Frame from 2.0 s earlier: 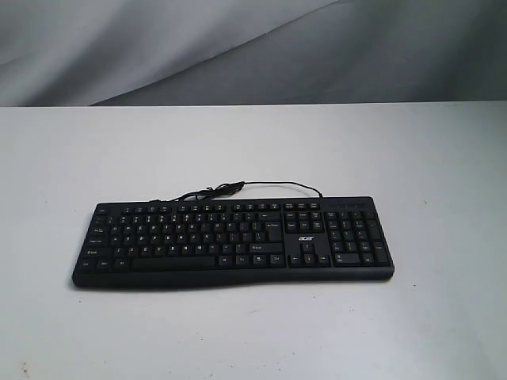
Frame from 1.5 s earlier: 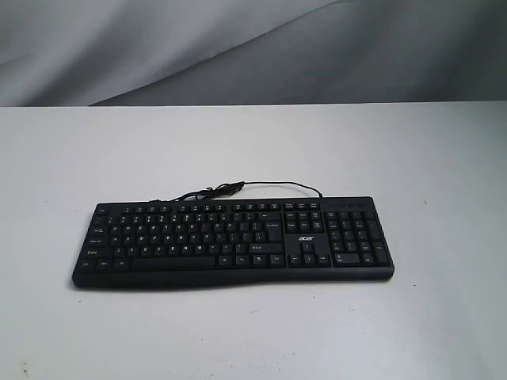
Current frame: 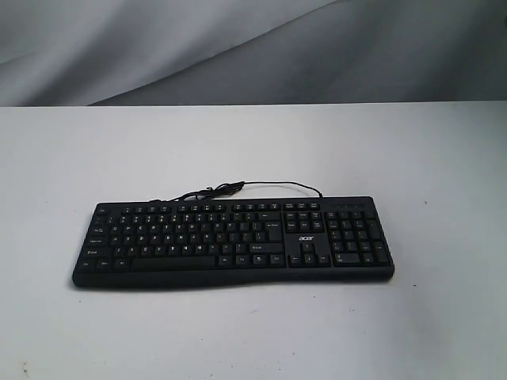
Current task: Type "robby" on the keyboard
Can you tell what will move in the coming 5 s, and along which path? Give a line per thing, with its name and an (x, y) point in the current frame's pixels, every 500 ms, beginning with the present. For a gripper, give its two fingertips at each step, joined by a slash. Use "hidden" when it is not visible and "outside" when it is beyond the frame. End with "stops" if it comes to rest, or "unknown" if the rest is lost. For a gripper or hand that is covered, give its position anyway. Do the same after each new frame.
robot's right gripper: outside (295, 150)/(295, 150) (133, 197)/(133, 197) (147, 219)/(147, 219) (146, 221)/(146, 221) (147, 224)/(147, 224) (196, 203)/(196, 203) (202, 210)/(202, 210) (209, 216)/(209, 216) (211, 220)/(211, 220) (203, 204)/(203, 204)

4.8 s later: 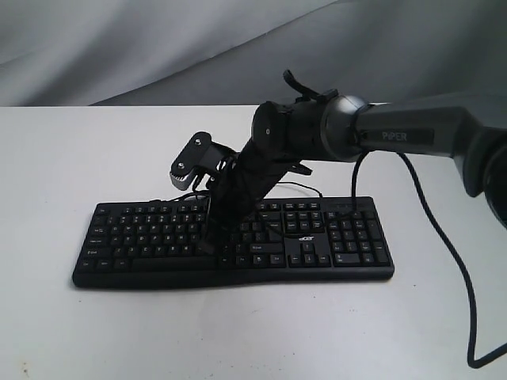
robot's right gripper: (212, 223)/(212, 223) (164, 211)/(164, 211) (156, 230)/(156, 230) (164, 234)/(164, 234) (165, 239)/(165, 239) (165, 244)/(165, 244) (158, 222)/(158, 222) (164, 244)/(164, 244) (160, 232)/(160, 232) (173, 208)/(173, 208) (172, 218)/(172, 218)

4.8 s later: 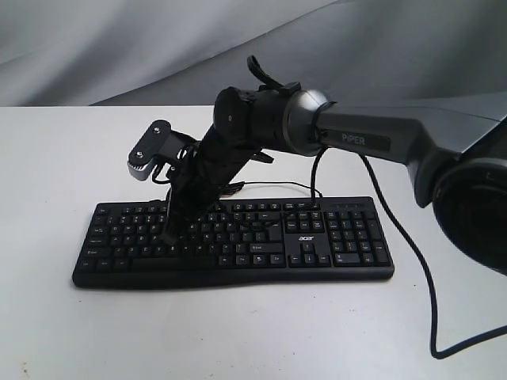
robot's right gripper: (172, 214)/(172, 214) (173, 220)/(173, 220) (174, 222)/(174, 222) (180, 92)/(180, 92) outside outside outside outside outside stops

